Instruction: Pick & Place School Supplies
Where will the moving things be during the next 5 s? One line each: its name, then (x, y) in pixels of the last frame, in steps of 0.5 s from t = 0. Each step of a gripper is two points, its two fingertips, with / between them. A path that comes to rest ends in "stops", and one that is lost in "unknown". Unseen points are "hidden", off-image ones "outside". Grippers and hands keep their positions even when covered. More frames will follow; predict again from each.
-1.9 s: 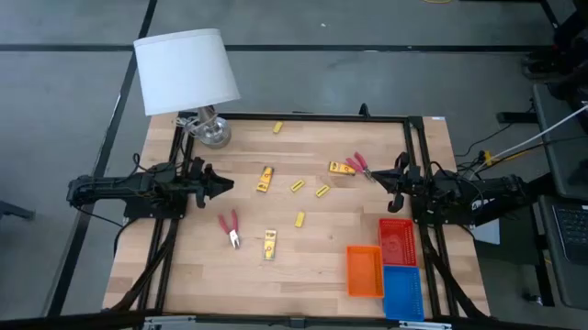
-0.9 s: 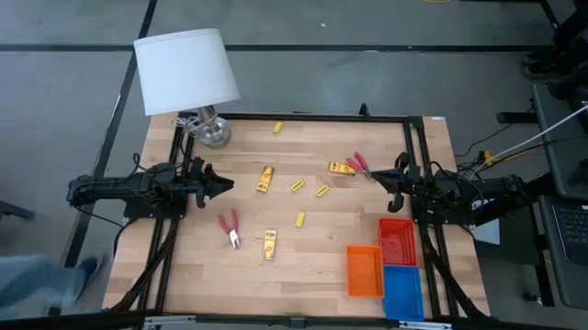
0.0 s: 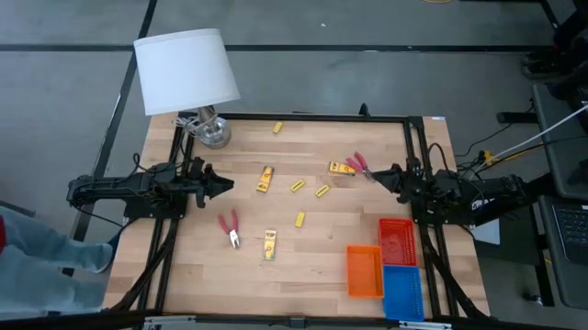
robot's left gripper: (234, 184)/(234, 186) (234, 184)/(234, 186) (232, 166)/(232, 167) (222, 152)/(221, 152) (224, 149)/(222, 150) (248, 159)/(249, 161) (255, 192)/(258, 193) (258, 191)/(267, 193) (257, 184)/(268, 189) (261, 184)/(272, 190) (262, 181)/(273, 186)
robot's right gripper: (372, 173)/(372, 173) (373, 168)/(373, 168) (381, 161)/(381, 161) (388, 152)/(387, 152) (385, 159)/(385, 158) (409, 150)/(408, 150) (392, 147)/(391, 146) (392, 152)/(391, 151) (395, 154)/(394, 153) (402, 151)/(401, 150) (402, 151)/(401, 150)

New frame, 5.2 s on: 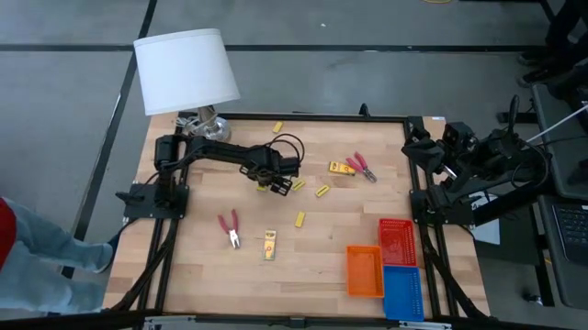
yellow stationery pack: (266, 179) (266, 179) (266, 179) (266, 179) (266, 180) hidden (284, 190) (283, 203) (283, 216) stops
robot's left gripper: (261, 180)/(272, 186) (258, 184)/(270, 188) (259, 184)/(271, 188) (261, 184)/(272, 186) (260, 186)/(272, 189) (262, 188)/(269, 190) (278, 198)/(282, 204) (287, 213)/(285, 218) (274, 225)/(270, 228) (270, 224)/(264, 226) (270, 224)/(264, 226)
robot's right gripper: (403, 150)/(402, 149) (405, 148)/(404, 147) (406, 145)/(405, 145) (406, 145)/(405, 144) (408, 145)/(407, 143) (409, 144)/(408, 143) (390, 159)/(389, 157) (359, 174)/(358, 172) (321, 199)/(317, 183) (297, 217)/(294, 200) (294, 219)/(291, 202)

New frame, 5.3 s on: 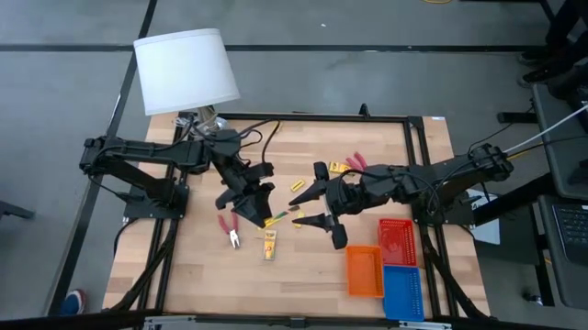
yellow stationery pack: (280, 217) (280, 217) (278, 216) (291, 229) (330, 255) (374, 248) (394, 241) hidden hidden hidden hidden
robot's left gripper: (271, 223)/(265, 225) (272, 222)/(266, 224) (265, 222)/(258, 223) (236, 227)/(225, 227) (238, 197)/(238, 204) (236, 169)/(241, 176) stops
robot's right gripper: (292, 221)/(289, 204) (290, 214)/(289, 208) (291, 216)/(290, 212) (294, 216)/(294, 213) (345, 264)/(345, 261) (385, 255)/(387, 254) (408, 246)/(411, 245) (408, 255)/(410, 254) (401, 256)/(404, 254) (390, 249)/(399, 246) (362, 233)/(370, 231)

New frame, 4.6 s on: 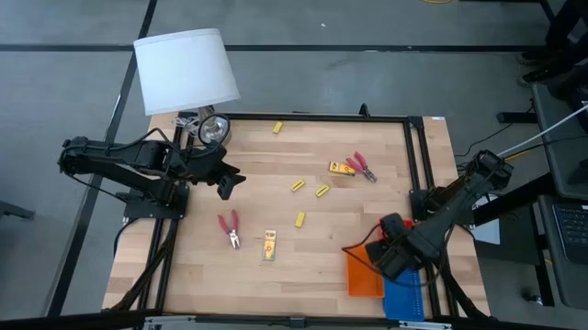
yellow stationery pack: (342, 169) hidden hidden hidden (342, 169) (342, 169) (342, 169) (341, 170) (339, 173) (337, 175) (313, 182)
robot's left gripper: (240, 171)/(245, 177) (240, 171)/(245, 177) (222, 163)/(228, 167) (223, 167)/(229, 172) (230, 170)/(235, 178) (233, 174)/(239, 182) (233, 176)/(239, 183) (233, 176)/(239, 184) (233, 176)/(239, 184) (233, 176)/(239, 183) (233, 182)/(239, 187)
robot's right gripper: (386, 245)/(395, 242) (349, 231)/(357, 229) (310, 200)/(317, 198) (321, 173)/(322, 166) (336, 161)/(340, 151) (333, 174)/(337, 158) (334, 176)/(337, 161) (336, 174)/(340, 160) (336, 173)/(339, 165) (330, 179)/(333, 171) (297, 186)/(300, 178)

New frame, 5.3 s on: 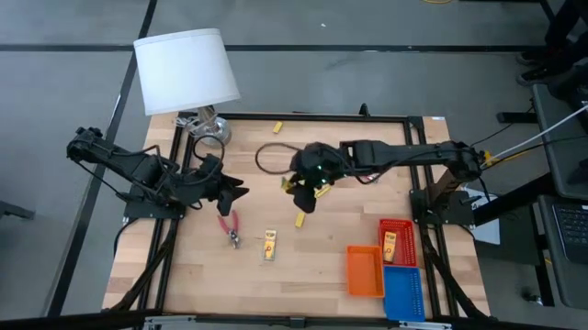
yellow stationery pack: (295, 188) (333, 220) hidden hidden hidden hidden (401, 241) (401, 241) (401, 241) hidden (401, 241)
robot's left gripper: (244, 183)/(249, 189) (244, 183)/(249, 190) (246, 186)/(250, 193) (246, 189)/(250, 196) (246, 188)/(250, 194) (246, 188)/(250, 194) (230, 186)/(236, 192) (230, 208)/(236, 213) (250, 230)/(258, 231) (263, 240)/(269, 240) (267, 235)/(270, 235)
robot's right gripper: (287, 191)/(290, 182) (345, 229)/(351, 220) (382, 241)/(392, 236) (393, 235)/(401, 229) (386, 237)/(395, 232) (375, 238)/(390, 233) (294, 220)/(303, 218) (285, 220)/(294, 216) (311, 241)/(321, 233) (322, 248)/(330, 237) (326, 254)/(334, 242)

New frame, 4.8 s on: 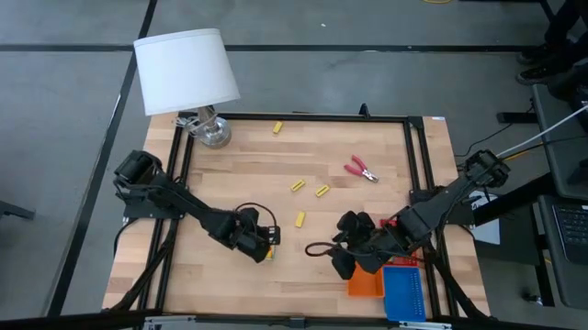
yellow stationery pack: (270, 245) hidden hidden hidden (270, 245) (270, 245) (270, 245) (271, 245) (272, 243) (279, 222) (290, 197)
robot's left gripper: (266, 236)/(268, 236) (260, 243)/(269, 243) (261, 240)/(270, 241) (263, 244)/(272, 246) (263, 234)/(277, 238) (263, 239)/(278, 241) (263, 238)/(278, 240) (264, 241)/(279, 243) (269, 240)/(276, 241) (273, 223)/(280, 224) (296, 179)/(302, 179)
robot's right gripper: (326, 252)/(333, 240) (326, 254)/(334, 242) (327, 254)/(334, 242) (329, 253)/(336, 240) (332, 258)/(338, 245) (333, 258)/(339, 246) (333, 258)/(339, 246) (333, 260)/(339, 247) (334, 261)/(340, 248) (333, 253)/(338, 240) (332, 233)/(339, 220)

